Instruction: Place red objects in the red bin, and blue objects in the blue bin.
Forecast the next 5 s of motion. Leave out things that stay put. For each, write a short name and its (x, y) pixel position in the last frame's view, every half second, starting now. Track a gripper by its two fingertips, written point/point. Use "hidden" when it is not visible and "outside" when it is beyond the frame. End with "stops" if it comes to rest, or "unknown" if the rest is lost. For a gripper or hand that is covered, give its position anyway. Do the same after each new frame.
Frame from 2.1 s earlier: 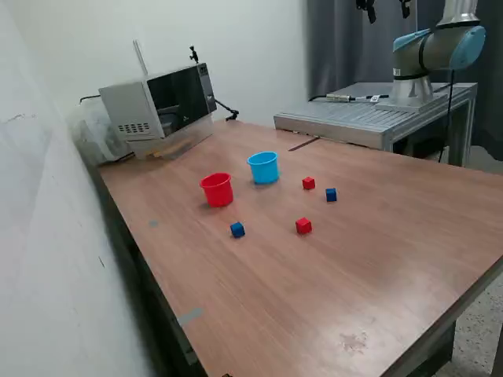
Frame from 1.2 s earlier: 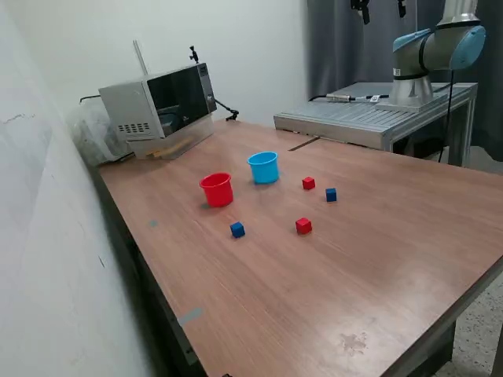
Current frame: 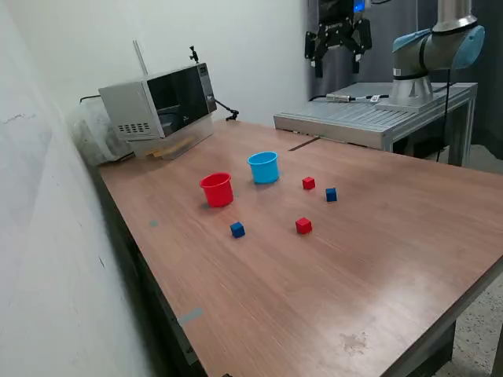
red cube: (309, 183) (309, 183) (309, 183) (309, 183) (309, 183) (309, 183) (309, 183) (309, 183) (309, 183) (304, 179) (282, 163)
gripper: (322, 76)/(355, 72) (291, 119)/(317, 119) (282, 137)/(302, 139) (302, 146)/(323, 150) (318, 162)/(343, 166) (301, 166)/(322, 171) (303, 173)/(324, 179) (302, 177)/(321, 183) (307, 182)/(315, 184) (311, 185)/(311, 185) (291, 166)/(291, 166)

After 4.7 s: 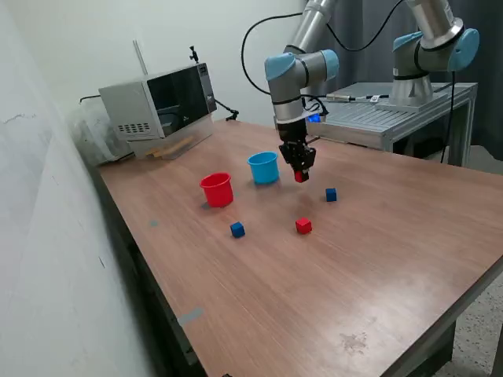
red cube: (301, 176) (269, 154) (237, 138) (209, 145) (209, 159) (214, 164) hidden hidden hidden hidden hidden
gripper: (303, 179)/(303, 179) (279, 157)/(279, 157) (240, 141)/(240, 141) (212, 149)/(212, 149) (210, 164)/(210, 164) (211, 170)/(211, 170) (218, 174)/(218, 174) (212, 152)/(223, 159) (265, 139)/(282, 145) (312, 133)/(339, 138) (314, 153)/(343, 159)

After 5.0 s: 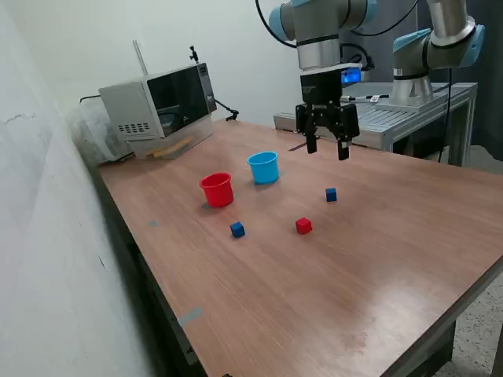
red cube: (303, 226) (303, 226) (303, 226) (303, 226) (303, 226) (302, 226) (293, 216) (272, 196) (245, 183) (218, 169) hidden
gripper: (314, 153)/(343, 159) (293, 189)/(317, 199) (297, 208)/(321, 220) (300, 211)/(325, 223) (298, 213)/(323, 225) (302, 223)/(311, 228) (297, 224)/(297, 224) (266, 183)/(266, 183) (222, 149)/(222, 149) (206, 161)/(206, 161) (212, 173)/(212, 173)

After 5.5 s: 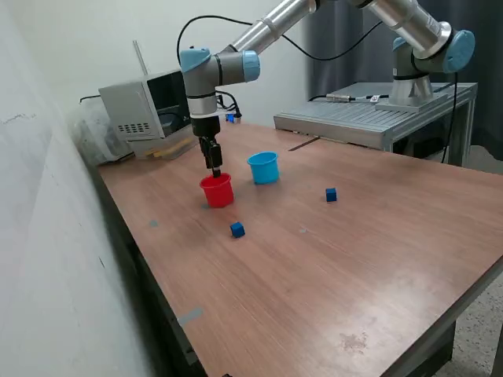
blue cube: (237, 230) (237, 230) (237, 230) (237, 230) (237, 230) (237, 230) (237, 230) (237, 230) (237, 230) (239, 223) (245, 189)
gripper: (211, 170)/(216, 176) (217, 158)/(229, 168) (243, 162)/(263, 172) (246, 177)/(268, 185) (228, 186)/(246, 195) (230, 209)/(249, 219) (228, 216)/(246, 228) (226, 218)/(244, 231) (229, 222)/(245, 235) (236, 232)/(236, 232) (238, 201)/(238, 201)

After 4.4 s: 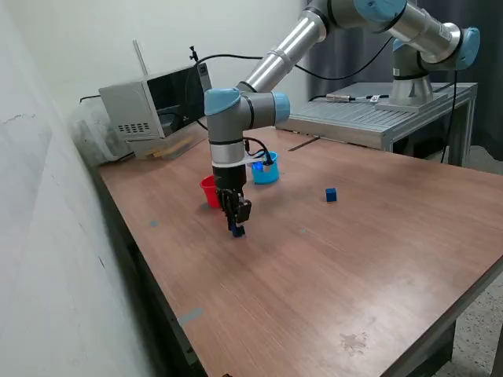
blue cube: (237, 230) (243, 196) (249, 162) (251, 142) (251, 146) (256, 150) hidden hidden hidden hidden hidden
gripper: (236, 233)/(236, 233) (236, 210)/(236, 210) (252, 159)/(252, 159) (247, 140)/(247, 140) (252, 149)/(252, 149) (258, 152)/(258, 152) (256, 147)/(263, 153) (267, 123)/(279, 132) (305, 116)/(318, 125) (327, 114)/(341, 118) (334, 140)/(357, 144)

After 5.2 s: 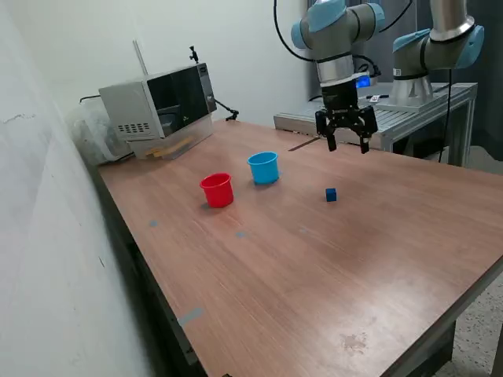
blue cube: (331, 195) (331, 195) (331, 195) (331, 195) (331, 195) (331, 195) (331, 195) (331, 195) (331, 195) (309, 175) (287, 156)
gripper: (335, 150)/(365, 152) (336, 158)/(372, 152) (320, 161)/(355, 154) (307, 183)/(342, 176) (315, 187)/(349, 180) (318, 189)/(352, 183) (319, 192)/(352, 185) (317, 195)/(351, 189) (333, 196)/(333, 196) (321, 180)/(321, 180) (292, 157)/(292, 157)

